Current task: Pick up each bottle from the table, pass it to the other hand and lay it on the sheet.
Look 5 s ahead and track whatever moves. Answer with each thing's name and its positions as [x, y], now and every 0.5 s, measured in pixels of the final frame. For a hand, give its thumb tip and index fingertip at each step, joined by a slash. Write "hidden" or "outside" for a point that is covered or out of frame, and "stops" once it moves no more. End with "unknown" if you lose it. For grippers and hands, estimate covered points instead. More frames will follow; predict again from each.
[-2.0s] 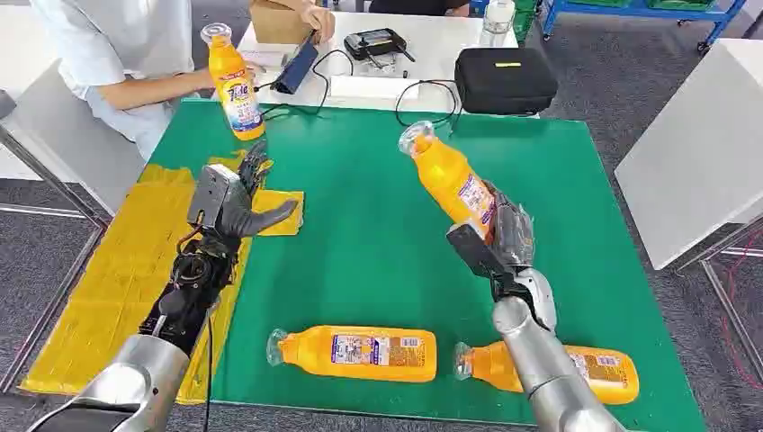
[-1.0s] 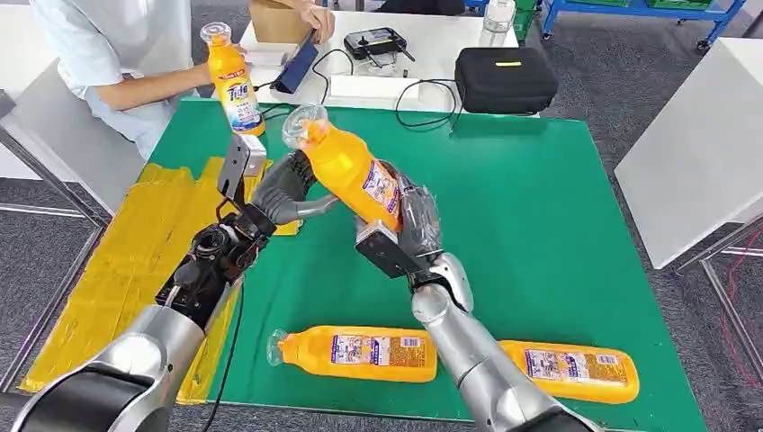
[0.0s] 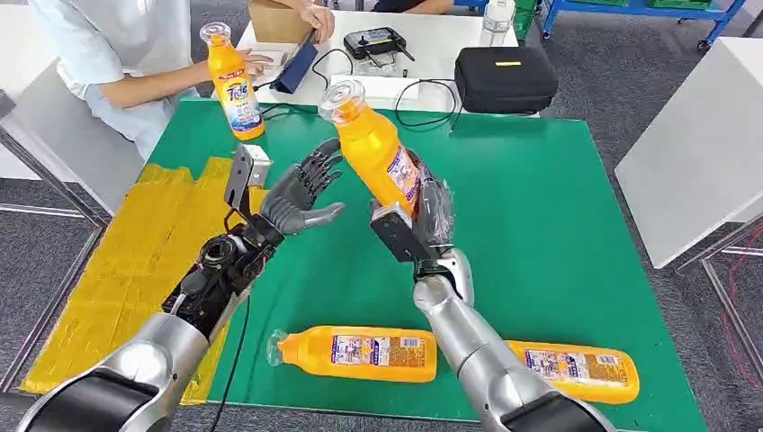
orange detergent bottle: [379, 155] [349, 166] [326, 172] [311, 177] [307, 178] [305, 176] [295, 169] [253, 161] [193, 180] [175, 200] [165, 221]
left robot hand: [345, 206]/[339, 140] [345, 208]/[337, 142] [344, 205]/[336, 140] [338, 203]/[337, 144] [336, 203]/[335, 152] [333, 197]/[326, 154] [319, 185]/[299, 149] [273, 190]/[234, 138] [218, 209]/[197, 144] [200, 229]/[184, 167] [187, 249]/[176, 190]
right robot hand: [374, 206]/[408, 152] [356, 212]/[381, 160] [338, 217]/[358, 166] [323, 221]/[345, 171] [319, 224]/[342, 172] [319, 230]/[345, 166] [329, 242]/[373, 150] [384, 246]/[466, 141] [447, 254]/[538, 150] [455, 248]/[545, 141] [457, 239]/[544, 131]
human hand on the left: [250, 51]/[273, 60] [249, 51]/[266, 59] [245, 51]/[258, 58] [242, 50]/[253, 56] [241, 46]/[253, 50] [242, 44]/[258, 49] [245, 43]/[267, 52] [250, 41]/[273, 49] [246, 47]/[268, 52] [244, 47]/[261, 52] [242, 47]/[258, 51]

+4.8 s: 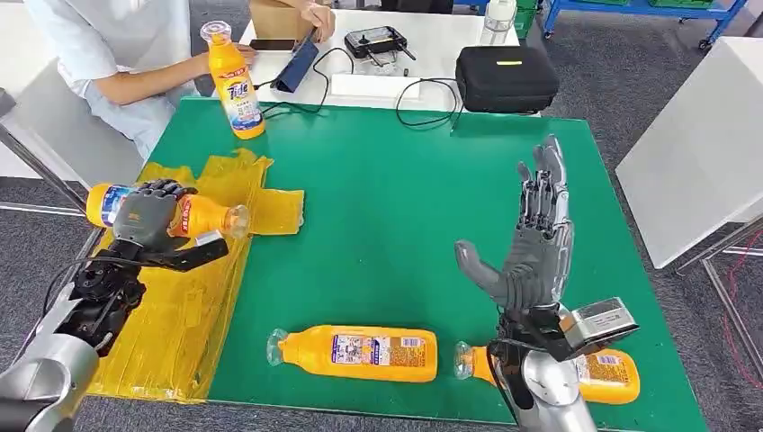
orange detergent bottle: [165, 212] [166, 233] [169, 242] [172, 249] [175, 251] [182, 244] [184, 245] [180, 248] [181, 247] stops
left robot hand: [188, 241]/[176, 181] [185, 260]/[176, 203] [189, 271]/[182, 213] [193, 279]/[188, 220] [196, 280]/[193, 222] [199, 277]/[206, 218] [198, 276]/[216, 216] [197, 278]/[219, 216] [197, 277]/[221, 213] [192, 273]/[219, 210] [180, 266]/[213, 205]
right robot hand: [460, 245]/[550, 136] [453, 232]/[535, 124] [446, 230]/[524, 123] [433, 231]/[504, 123] [419, 233]/[484, 124] [414, 234]/[476, 126] [411, 234]/[473, 128] [411, 235]/[471, 131] [413, 233]/[472, 132] stops

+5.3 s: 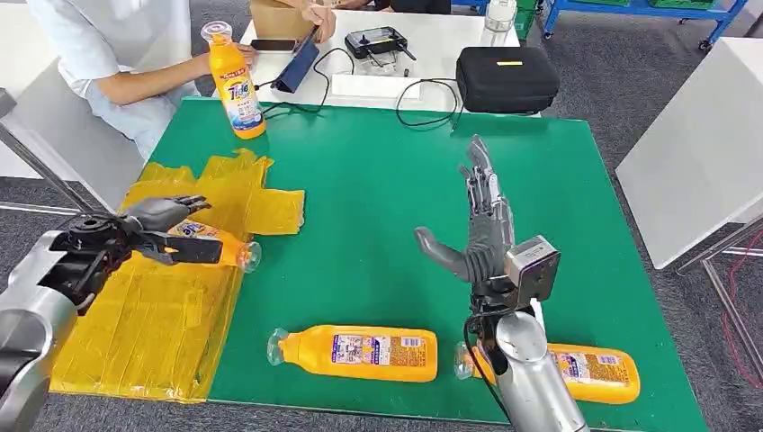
orange detergent bottle: [185, 241] [179, 247] [179, 247] [169, 209] [151, 148] [134, 87] [159, 78] [185, 69] [211, 60] stops
orange detergent bottle: [356, 353] [356, 353] [356, 353] [356, 353] [356, 353] [356, 353] [356, 353] [356, 353] [356, 353] [361, 341] [366, 328]
left robot hand: [173, 263]/[210, 203] [166, 240]/[206, 178] [186, 211]/[207, 148] [220, 201]/[223, 134] [252, 206]/[248, 135] [285, 211]/[272, 136] [288, 212]/[275, 138] [291, 213]/[279, 140] [294, 214]/[283, 142] [291, 214]/[277, 144] [288, 215]/[272, 146]
right robot hand: [418, 229]/[476, 136] [419, 233]/[476, 142] [410, 257]/[441, 162] [401, 291]/[403, 195] [399, 323]/[379, 232] [396, 356]/[355, 268] [381, 356]/[343, 280] [366, 357]/[330, 291] [352, 358]/[317, 302] [356, 351]/[325, 298] [360, 345]/[333, 293]
human hand on the left: [242, 47]/[258, 51] [242, 47]/[258, 51] [203, 76]/[214, 86] [169, 97]/[181, 112] [157, 98]/[176, 118] [145, 100]/[170, 124] [168, 97]/[189, 119] [192, 93]/[208, 114] [215, 90]/[227, 109] [204, 74]/[214, 89] [193, 58]/[202, 70]

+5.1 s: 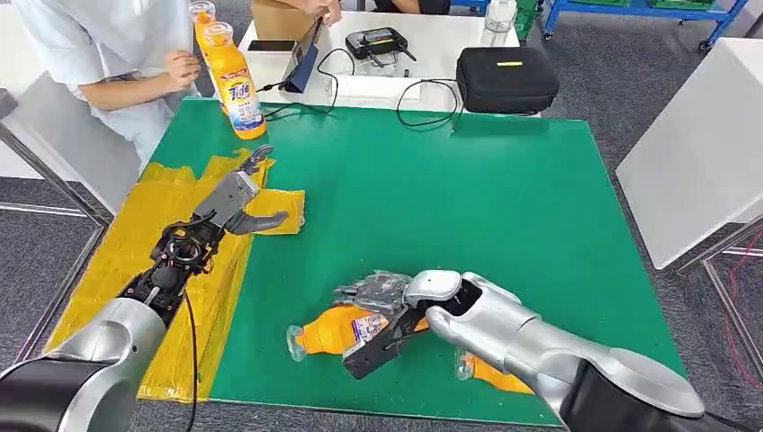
orange detergent bottle: [367, 326] [374, 294] [380, 263] [423, 215] [457, 187] [453, 186] [429, 192] [396, 190] [373, 193] [325, 216] [320, 216]
left robot hand: [287, 215]/[271, 147] [281, 221]/[262, 154] [274, 228]/[254, 161] [279, 221]/[254, 157] [284, 217]/[260, 152] [294, 209]/[279, 139] [300, 204]/[300, 126] [326, 224]/[333, 133] [337, 237]/[344, 141] stops
right robot hand: [361, 344]/[335, 292] [373, 315]/[348, 263] [384, 286]/[361, 233] [410, 240]/[427, 191] [427, 209]/[487, 179] [423, 212]/[484, 182] [404, 219]/[457, 180] [377, 220]/[423, 171] [358, 226]/[401, 170] [319, 257]/[350, 189] [315, 258]/[346, 191]
human hand on the left: [191, 55]/[199, 66] [203, 63]/[213, 73] [216, 70]/[227, 81] stops

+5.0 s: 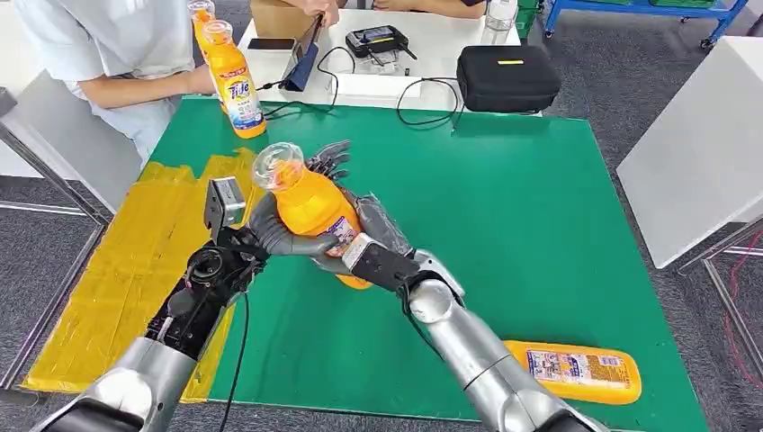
orange detergent bottle: [320, 216] [318, 214] [317, 212] [303, 194] [251, 177] [199, 178] [185, 204] [177, 228] [177, 235] [180, 239] [182, 245]
left robot hand: [337, 239]/[348, 143] [339, 232]/[341, 154] [341, 225]/[333, 165] [323, 203]/[307, 149] [279, 191]/[265, 141] [228, 211]/[227, 146] [212, 241]/[225, 181] [204, 261]/[218, 206] [202, 267]/[218, 212] [201, 270]/[219, 214] [200, 276]/[226, 217]
right robot hand: [315, 258]/[346, 191] [314, 258]/[342, 187] [313, 259]/[339, 183] [323, 271]/[343, 165] [353, 283]/[396, 160] [398, 292]/[455, 162] [414, 290]/[474, 163] [415, 291]/[475, 162] [413, 288]/[472, 160] [411, 285]/[468, 157] [411, 281]/[467, 154]

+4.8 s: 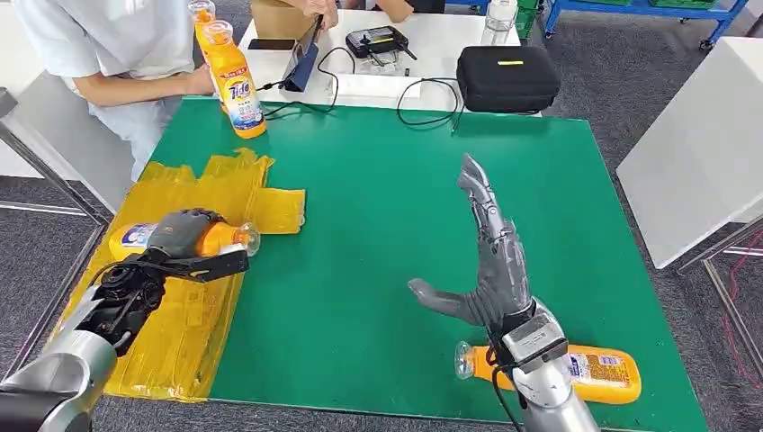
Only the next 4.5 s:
orange detergent bottle: [181, 241] [182, 251] [180, 259] [180, 259] [186, 241] [195, 216] [196, 215] [198, 212] [185, 168] [181, 113]
left robot hand: [200, 272]/[219, 215] [200, 282]/[235, 221] [196, 291]/[231, 232] [193, 290]/[227, 233] [181, 266]/[217, 209] [177, 255]/[212, 195] [179, 240]/[214, 179] [204, 219]/[227, 151] [252, 211]/[252, 137] [282, 222]/[269, 148]
right robot hand: [410, 283]/[466, 155] [412, 279]/[467, 151] [411, 274]/[465, 148] [411, 272]/[463, 149] [414, 268]/[467, 149] [417, 266]/[470, 150] [418, 265]/[468, 150] [407, 273]/[444, 161] [458, 294]/[465, 188] [535, 333]/[526, 233]
human hand on the left: [216, 70]/[227, 81] [216, 70]/[227, 81] [216, 70]/[227, 81] [216, 70]/[227, 81] [204, 73]/[214, 84] [158, 87]/[165, 101] [162, 121]/[161, 139] [164, 167]/[145, 186] [168, 145]/[145, 176] [175, 112]/[182, 143]

